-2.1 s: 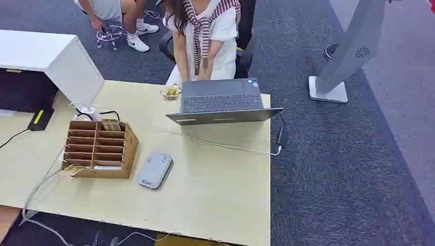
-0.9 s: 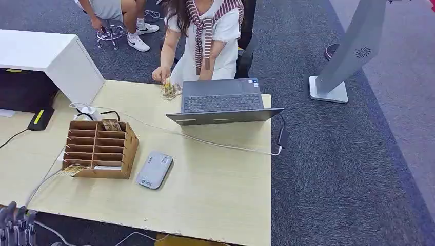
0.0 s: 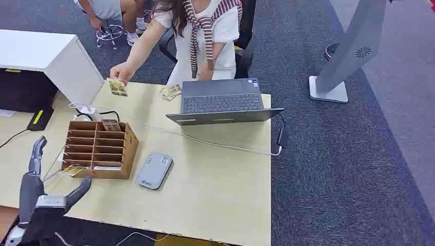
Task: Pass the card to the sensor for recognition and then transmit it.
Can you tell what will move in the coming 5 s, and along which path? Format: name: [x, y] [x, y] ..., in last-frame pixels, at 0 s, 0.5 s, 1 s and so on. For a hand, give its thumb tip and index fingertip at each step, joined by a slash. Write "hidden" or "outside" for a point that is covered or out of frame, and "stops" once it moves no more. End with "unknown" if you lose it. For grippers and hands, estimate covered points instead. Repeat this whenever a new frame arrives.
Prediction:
yellow printed card: [117, 87] [110, 105] [118, 109] [126, 102] [128, 93] [129, 87] [136, 91] [145, 125] [145, 133] hidden hidden
robot hand: [88, 179]/[44, 138] [99, 141]/[83, 109] [119, 125]/[106, 82] [131, 107]/[125, 60] [131, 99]/[127, 58] [133, 90]/[130, 73] [141, 92]/[139, 85] [150, 126]/[150, 119] [150, 135]/[150, 129] [154, 144]/[155, 138] [160, 154]/[161, 148]
human hand on the left: [122, 83]/[113, 80] [116, 96]/[109, 97] [122, 102]/[117, 103] [129, 95]/[125, 97] [133, 86]/[128, 89] [136, 85]/[133, 89] [147, 82]/[145, 88] [165, 70]/[159, 74] [176, 83]/[170, 86] [178, 86]/[173, 89] [179, 86]/[173, 89]
bystander's hand: [103, 28]/[100, 32] [103, 29]/[100, 33] [103, 28]/[99, 32] [101, 27]/[98, 31] [97, 27]/[94, 31] [94, 27]/[91, 31] [98, 28]/[94, 32] [96, 28]/[93, 32] [91, 29]/[87, 33] [92, 29]/[89, 33] [95, 29]/[92, 33]

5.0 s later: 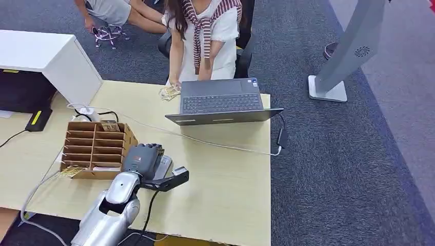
yellow printed card: hidden hidden hidden [145, 102] [122, 74] [99, 45] [142, 68] [168, 92] stops
robot hand: [160, 154]/[161, 148] [163, 152]/[163, 147] [162, 144]/[162, 138] [149, 104]/[149, 98] [126, 79]/[125, 70] [103, 54]/[100, 42] [115, 79]/[104, 36] [131, 120]/[118, 79] [124, 183]/[109, 147] [93, 190]/[77, 156] [74, 189]/[54, 156]
human hand on the left: [179, 86]/[173, 89] [179, 86]/[173, 89] [179, 87]/[174, 90] [172, 83]/[167, 86] [136, 60]/[133, 67] [100, 38]/[99, 49] [131, 67]/[126, 69] [160, 86]/[154, 89] [163, 77]/[158, 80] [177, 88]/[172, 90] [177, 88]/[172, 90]
bystander's hand: [95, 29]/[92, 33] [100, 28]/[96, 32] [105, 28]/[101, 32] stops

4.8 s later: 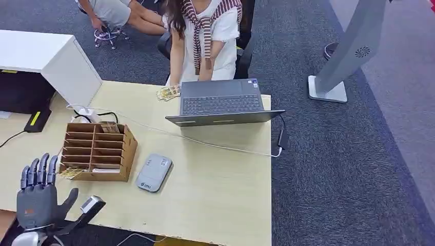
yellow printed card: [71, 173] [71, 173] [71, 173] [71, 173] [71, 173] [71, 173] [71, 173] [72, 173] [74, 174] [83, 159] [97, 137]
robot hand: [75, 189]/[55, 156] [73, 189]/[52, 156] [72, 191]/[52, 158] [67, 191]/[47, 159] [71, 190]/[53, 157] [74, 188]/[57, 155] [76, 187]/[59, 153] [69, 180]/[64, 165] [67, 177]/[66, 171] [76, 163]/[74, 156] [89, 141]/[87, 133]

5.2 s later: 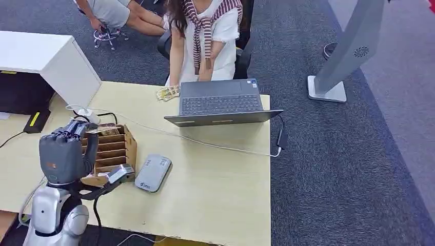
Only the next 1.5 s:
yellow printed card: [101, 129] [106, 107] [111, 85] [116, 63]
robot hand: [93, 133]/[92, 126] [98, 110]/[97, 102] [104, 87]/[103, 79] [109, 64]/[108, 55]
human hand on the left: [177, 88]/[172, 90] [156, 77]/[152, 82] [134, 67]/[132, 74] [112, 56]/[112, 66]

